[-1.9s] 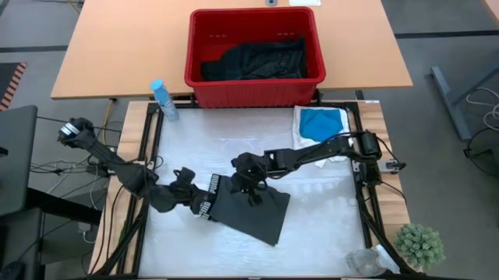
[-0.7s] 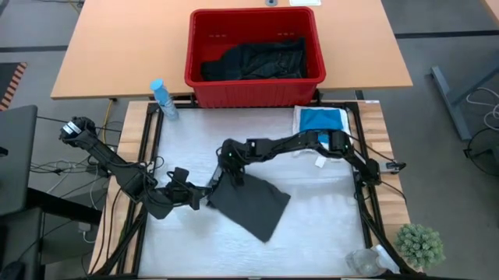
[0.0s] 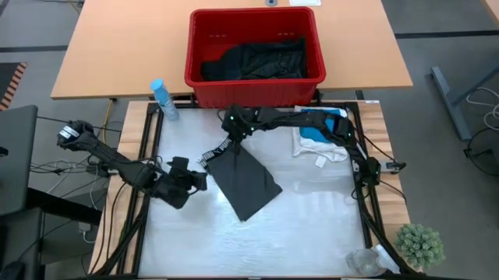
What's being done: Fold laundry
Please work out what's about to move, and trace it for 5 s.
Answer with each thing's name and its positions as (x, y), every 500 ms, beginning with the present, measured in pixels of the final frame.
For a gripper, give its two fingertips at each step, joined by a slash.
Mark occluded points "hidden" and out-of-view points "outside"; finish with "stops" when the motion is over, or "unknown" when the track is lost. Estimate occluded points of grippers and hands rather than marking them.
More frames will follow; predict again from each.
dark grey Puma boxer shorts: (242, 177) (241, 177) (240, 176) (237, 175) (235, 174) (232, 173) stops
robot's left gripper: (208, 174)/(208, 174) (220, 170)/(220, 170) (214, 166)/(214, 166) (216, 164)/(216, 164) (213, 159)/(213, 159) (212, 161)/(212, 161) (211, 164)/(215, 167) (204, 152)/(209, 156) (206, 143)/(212, 146) (199, 138)/(204, 141) (203, 145)/(209, 148)
robot's right gripper: (227, 138)/(228, 137) (242, 118)/(242, 118) (255, 108)/(255, 108) (256, 117)/(256, 117) (237, 127)/(237, 127) (229, 141)/(229, 141) (230, 147)/(230, 147) (234, 147)/(234, 147) (228, 140)/(228, 140) (228, 128)/(228, 128) (225, 133)/(225, 133)

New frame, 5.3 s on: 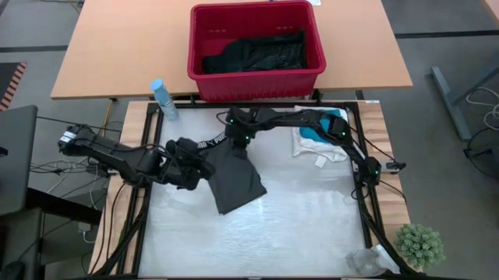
dark grey Puma boxer shorts: (231, 171) (231, 171) (231, 171) (231, 171) (239, 182) (241, 190) (241, 198) stops
robot's left gripper: (204, 149)/(209, 152) (203, 147)/(208, 151) (208, 139)/(208, 139) (213, 141)/(213, 141) (228, 155)/(228, 155) (251, 162)/(251, 162) (238, 152)/(240, 154) (238, 160)/(242, 166) (230, 160)/(234, 164) (242, 152)/(246, 156) (244, 140)/(248, 145)
robot's right gripper: (232, 148)/(232, 148) (254, 131)/(254, 131) (293, 109)/(293, 109) (299, 109)/(300, 109) (300, 113)/(300, 112) (292, 121)/(292, 120) (282, 148)/(286, 142) (264, 162)/(271, 152) (259, 156)/(267, 147) (262, 152)/(271, 144) (265, 139)/(275, 133)

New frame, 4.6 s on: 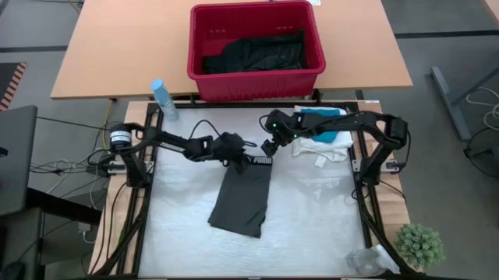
dark grey Puma boxer shorts: (243, 196) (243, 196) (244, 193) (245, 190) (246, 186) (247, 182) (247, 178) (247, 178) (247, 178) (246, 178) (241, 176)
robot's left gripper: (246, 151)/(249, 155) (238, 141)/(241, 145) (233, 158)/(233, 158) (234, 153)/(234, 153) (251, 132)/(251, 132) (249, 160)/(249, 160) (222, 174)/(222, 174) (221, 167)/(221, 167) (221, 179)/(221, 179) (229, 195)/(229, 195) (210, 191)/(210, 191)
robot's right gripper: (263, 149)/(272, 141) (266, 137)/(275, 130) (268, 127)/(275, 121) (272, 124)/(272, 124) (275, 118)/(279, 116) (276, 125)/(281, 121) (262, 117)/(265, 113) (322, 119)/(315, 108) (343, 125)/(339, 116) (340, 132)/(337, 123) (329, 134)/(330, 127)

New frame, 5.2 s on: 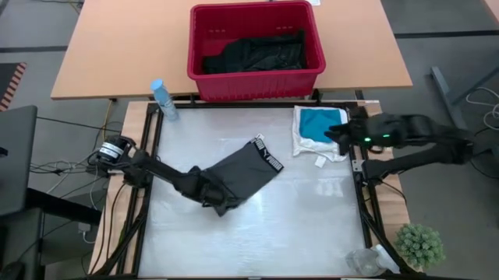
robot's left gripper: (212, 185)/(212, 185) (230, 165)/(230, 165) (241, 161)/(241, 161) (241, 151)/(241, 151) (243, 146)/(243, 146) (244, 145)/(244, 145) (255, 149)/(255, 149) stops
robot's right gripper: (320, 135)/(325, 130) (285, 152)/(292, 145) (269, 154)/(275, 148) (280, 167)/(290, 164) (277, 171)/(286, 176) (267, 171)/(275, 176) (273, 167)/(280, 172) (273, 169)/(281, 174) (273, 165)/(281, 170) (265, 167)/(272, 172) (269, 167)/(276, 171)

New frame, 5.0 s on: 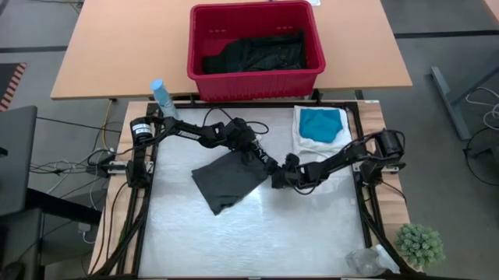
dark grey Puma boxer shorts: (235, 175) (235, 175) (235, 175) (233, 176) (231, 173) (232, 168) (233, 165) (233, 165) (233, 164) (231, 162) (229, 161)
robot's left gripper: (256, 148)/(256, 148) (256, 149)/(256, 149) (254, 137)/(254, 137) (225, 166)/(225, 166) (215, 168)/(215, 168) (224, 148)/(224, 148) (223, 145)/(223, 145) (223, 163)/(223, 163) (218, 178)/(218, 178) (216, 169)/(216, 169) (218, 169)/(218, 169)
robot's right gripper: (269, 167)/(276, 171) (273, 171)/(273, 171) (271, 171)/(272, 172) (269, 172)/(270, 172) (267, 173)/(267, 173) (270, 174)/(270, 174) (270, 171)/(271, 172) (270, 170)/(270, 171) (268, 169)/(268, 170) (264, 165)/(264, 165) (251, 152)/(251, 152)

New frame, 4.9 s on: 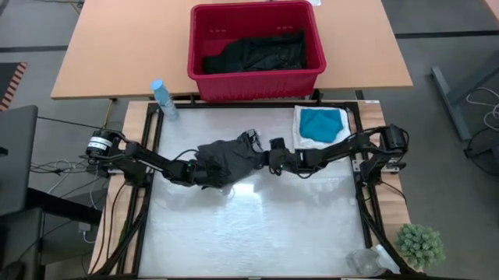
dark grey Puma boxer shorts: (230, 160) (224, 163) (221, 166) (223, 168) (227, 167) (231, 166) (233, 164) (232, 163) (233, 166) (233, 169) (231, 170)
robot's left gripper: (218, 169)/(218, 169) (220, 168)/(220, 168) (222, 170)/(222, 170) (219, 169)/(219, 169) (221, 176)/(221, 176) (229, 180)/(229, 180) (228, 176)/(228, 176) (224, 171)/(224, 171) (228, 180)/(228, 180) stops
robot's right gripper: (256, 153)/(256, 153) (237, 164)/(237, 164) (227, 172)/(227, 172) (232, 171)/(232, 170) (234, 168)/(235, 168) (244, 168)/(244, 167) (251, 158)/(251, 157) (251, 156)/(252, 155) (247, 159)/(248, 158) (247, 177)/(247, 176) (244, 184)/(244, 183)

